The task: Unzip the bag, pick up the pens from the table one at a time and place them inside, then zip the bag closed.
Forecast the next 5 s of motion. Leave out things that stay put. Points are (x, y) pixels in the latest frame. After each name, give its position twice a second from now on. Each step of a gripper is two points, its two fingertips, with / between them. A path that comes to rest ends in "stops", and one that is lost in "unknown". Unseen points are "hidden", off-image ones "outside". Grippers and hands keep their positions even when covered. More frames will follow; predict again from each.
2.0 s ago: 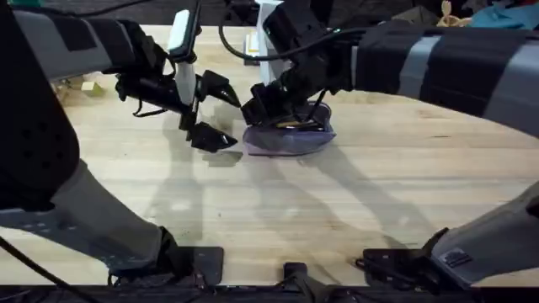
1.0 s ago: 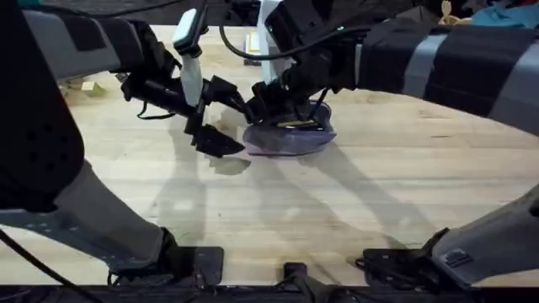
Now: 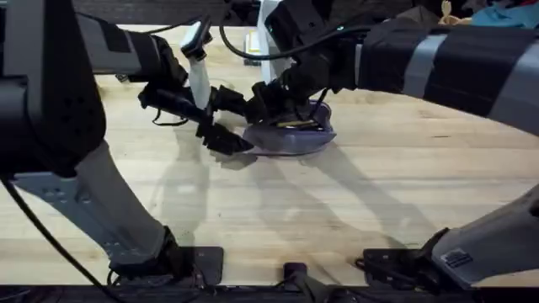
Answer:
robot's left gripper: (257, 117)/(256, 141) (259, 127)/(258, 133) stops
robot's right gripper: (251, 117)/(251, 117) (250, 117)/(251, 117) (260, 112)/(260, 112) (279, 102)/(279, 102) (292, 99)/(292, 99) (332, 82)/(332, 82) (343, 48)/(356, 48) (295, 63)/(330, 54) (287, 66)/(322, 61) (272, 86)/(309, 77) (257, 98)/(294, 88)

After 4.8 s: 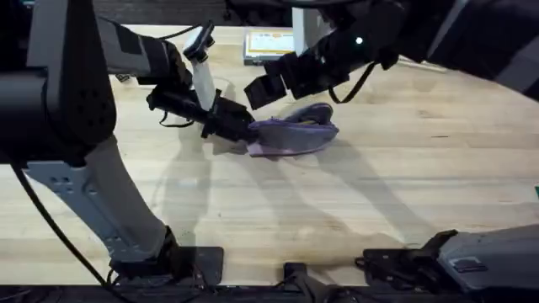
robot's right gripper: (259, 99)/(295, 88) (257, 99)/(294, 91) (257, 106)/(293, 102) (263, 116)/(293, 114) (269, 116)/(280, 116) (272, 117)/(275, 117) (274, 116)/(275, 116) (283, 113)/(283, 113) (295, 110)/(295, 110) (315, 104)/(316, 104) (337, 96)/(338, 96)

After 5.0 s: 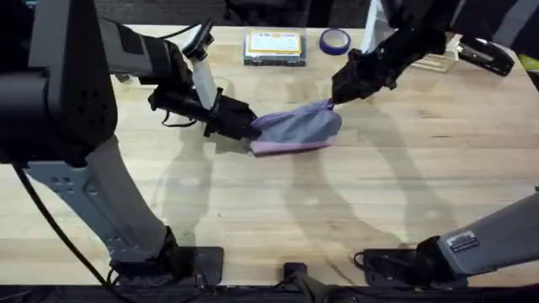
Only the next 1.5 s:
robot's right gripper: (337, 96)/(338, 96) (381, 90)/(381, 90) (391, 79)/(391, 79) (387, 64)/(427, 74)

